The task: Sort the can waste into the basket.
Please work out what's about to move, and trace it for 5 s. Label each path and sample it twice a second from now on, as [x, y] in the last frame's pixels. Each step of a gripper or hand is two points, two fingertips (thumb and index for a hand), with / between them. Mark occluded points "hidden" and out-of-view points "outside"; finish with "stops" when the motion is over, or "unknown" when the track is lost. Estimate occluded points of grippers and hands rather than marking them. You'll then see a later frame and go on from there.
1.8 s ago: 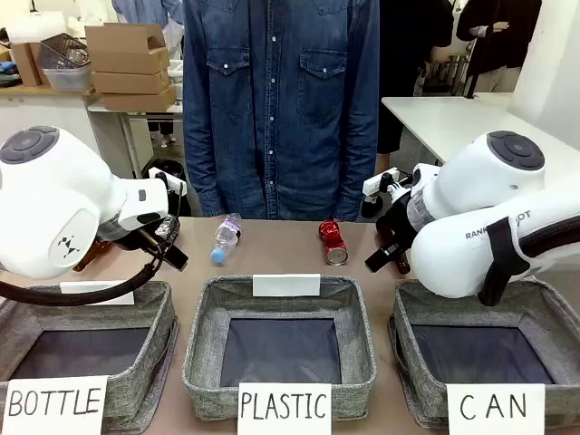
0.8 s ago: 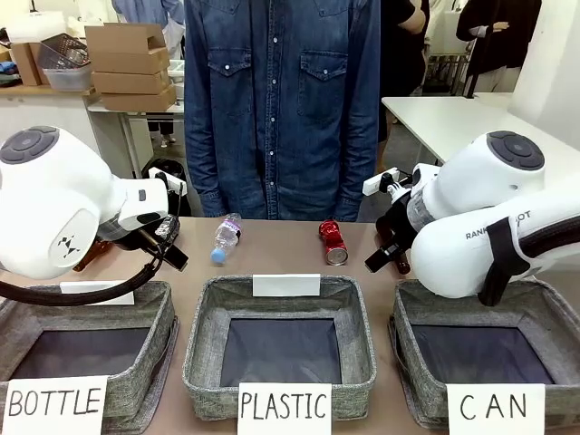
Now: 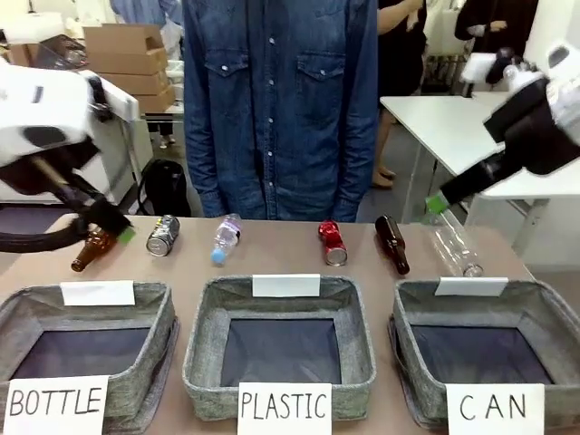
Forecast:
small plastic bottle with blue cap: [227, 238] [227, 238] [227, 238] [227, 238] [227, 238] [227, 238] [236, 229] [249, 140] [263, 89] [266, 273] [255, 339]
hand on the left: outside outside outside outside [228, 216]/[220, 222] [243, 217]/[225, 225] [252, 217]/[231, 229] [245, 138]/[256, 139] [245, 86]/[277, 85] [273, 241]/[266, 271] [279, 295]/[274, 326]
robot's left gripper: [126, 236]/[89, 203] [133, 221]/[115, 199] outside/[30, 158] outside/[45, 136] outside outside/[15, 119] [96, 122]/[106, 158] outside/[2, 128] [37, 112]/[53, 153] [39, 105]/[54, 146] [9, 112]/[22, 152]
robot's right gripper: [465, 192]/[431, 205] [454, 211]/[428, 207] [503, 185]/[522, 130] [457, 161]/[482, 103] [481, 160]/[511, 100] stops

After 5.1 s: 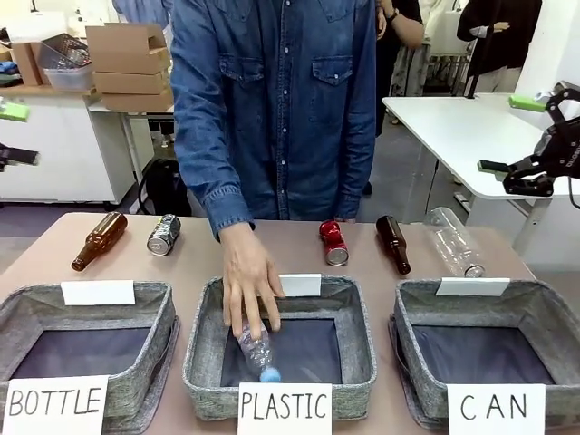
large clear plastic bottle: [454, 241] [454, 241] [454, 241] [454, 241] [454, 241] [454, 241] [457, 243] [376, 202] [292, 83] [280, 71] [280, 121]
black and silver can: [163, 235] [163, 235] [163, 235] [163, 235] [165, 235] [163, 236] [162, 236] [163, 234] [160, 230] [123, 192] [74, 179]
hand on the left: [282, 295]/[275, 330] [261, 187]/[258, 196] [237, 201]/[232, 211] [212, 216]/[205, 227] outside outside outside outside outside outside outside
hand on the right: [336, 222]/[344, 231] outside outside [319, 220]/[326, 230] [325, 220]/[332, 230] [405, 193]/[415, 209] [428, 225]/[466, 229] [363, 176]/[396, 206] [312, 78]/[283, 109] [309, 71]/[264, 105] [306, 110]/[273, 161]
robot's left gripper: [20, 115]/[32, 155] [55, 125]/[58, 162] [62, 136]/[54, 169] [149, 186]/[124, 204] [181, 223]/[154, 232] [176, 236]/[146, 241] [178, 241]/[161, 244] [170, 242]/[166, 243] [172, 239]/[159, 241] [138, 183]/[125, 186] [97, 177]/[94, 180]

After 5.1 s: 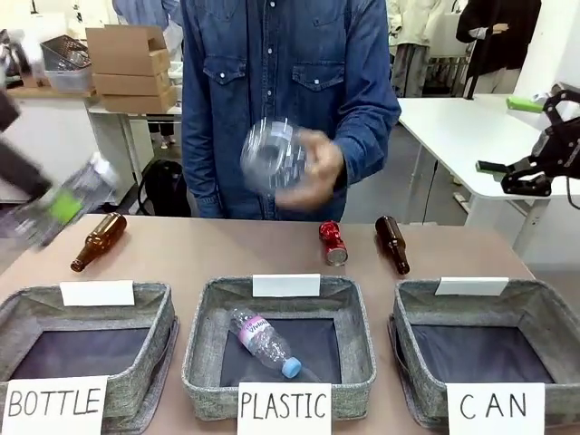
small plastic bottle with blue cap: [264, 342] [258, 340] [243, 336] [229, 333] stops
large clear plastic bottle: [275, 157] [279, 323] [285, 347] stops
black and silver can: [62, 204] [34, 264] [40, 253] [76, 250] [238, 243] [402, 245] [468, 291] [487, 321] [500, 346] [503, 351] [503, 351]
amber glass bottle: [100, 240] [100, 240] [100, 240] [100, 240] [100, 240] [100, 240] [100, 240] [100, 240] [100, 240] [146, 186] [205, 118]
hand on the left: outside outside outside outside outside outside outside outside [116, 230]/[92, 220] [154, 181]/[148, 173] [201, 119]/[218, 114]
hand on the right: [298, 135]/[277, 198] [283, 277]/[308, 309] [291, 292]/[299, 311] [296, 247]/[304, 258] [317, 223]/[325, 234] [317, 218]/[325, 229] [319, 218]/[326, 228] outside outside outside outside
robot's left gripper: [84, 203]/[85, 203] [23, 288]/[39, 276] [33, 274]/[45, 265] [42, 276]/[53, 266] [198, 279]/[200, 261] [404, 250]/[400, 235] [475, 320]/[471, 305] [469, 310]/[464, 279] [469, 310]/[464, 278] [446, 294]/[443, 262] [297, 264]/[292, 229]
robot's right gripper: [479, 163]/[507, 103] [479, 162]/[507, 103] [479, 163]/[507, 103] [481, 165]/[509, 105] outside outside outside outside outside outside outside

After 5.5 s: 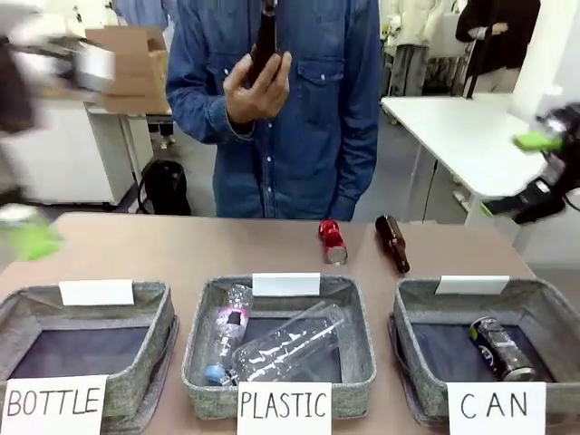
amber glass bottle: [263, 50] [189, 153] [82, 318] [60, 349] stops
dark brown glass bottle: [392, 243] [392, 243] [392, 243] [392, 243] [392, 243] [392, 243] [392, 243] [393, 243] [393, 243] [394, 244] [367, 215]
hand on the left: [248, 57]/[288, 54] [187, 150]/[195, 162] [100, 305]/[62, 334] [77, 336]/[42, 369] outside outside outside outside outside outside outside
hand on the right: outside outside [329, 217]/[337, 227] [325, 218]/[334, 227] [319, 219]/[328, 229] [314, 219]/[322, 230] [316, 218]/[324, 229] [327, 223]/[336, 233] [349, 233]/[362, 241] [371, 243]/[389, 249] [356, 211]/[372, 224]
robot's left gripper: [52, 253]/[59, 250] outside outside outside outside [20, 212]/[10, 246] [52, 209]/[40, 241] [47, 210]/[36, 241] stops
robot's right gripper: [490, 208]/[518, 144] [425, 175]/[447, 114] [424, 183]/[445, 121] [424, 184]/[446, 122] [424, 184]/[446, 122] [424, 184]/[445, 122] [424, 185]/[445, 122] [424, 185]/[445, 123] [436, 227]/[426, 184] [489, 246]/[458, 217] [431, 208]/[400, 186]

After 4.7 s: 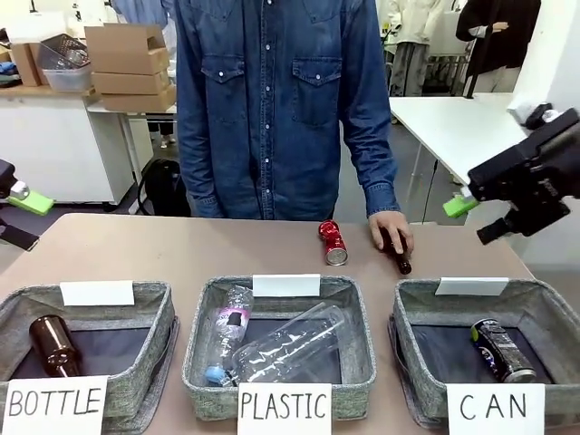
dark brown glass bottle: [394, 244] [327, 163] [281, 77] [273, 55] [235, 81] [162, 184] [106, 332] [98, 345] stops
crushed red can: [333, 242] [333, 242] [333, 242] [333, 242] [333, 242] [333, 242] [333, 242] [329, 242] [316, 241] stops
hand on the left: outside outside [234, 217]/[222, 226] [250, 115]/[253, 137] [238, 75]/[237, 103] [184, 182]/[155, 203] [147, 272]/[115, 290] [172, 210]/[158, 226] [207, 217]/[198, 227] outside outside
hand on the right: [380, 247]/[400, 252] [326, 154]/[321, 178] [290, 66]/[262, 87] [283, 45]/[259, 70] [299, 118]/[291, 140] [325, 216]/[335, 221] outside outside outside outside outside
robot's right gripper: [478, 237]/[447, 209] [407, 209]/[377, 191] [492, 232]/[477, 201] [456, 220]/[433, 195] [434, 213]/[410, 189] [493, 212]/[467, 182] [393, 232]/[362, 212] [342, 252]/[310, 240] [341, 258]/[307, 251] [337, 250]/[304, 243] [327, 243]/[311, 241]

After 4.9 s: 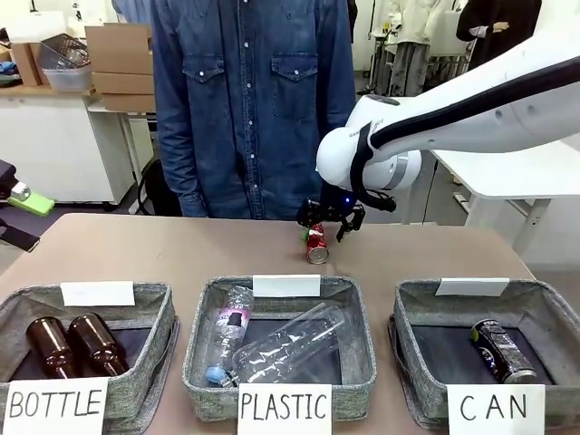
crushed red can: [315, 241] [315, 241] [313, 240] [312, 240] [312, 242] [310, 243] [314, 244] [317, 241] [358, 217] [426, 241] [495, 304]
robot's right gripper: [335, 241]/[305, 237] [328, 244]/[309, 241] [320, 239]/[313, 238] [326, 236]/[309, 234] [323, 244]/[306, 242] [318, 256]/[312, 255] [318, 258]/[311, 258] [323, 257]/[306, 256] [348, 229]/[331, 227] [445, 237]/[437, 235] [512, 323]/[495, 321]

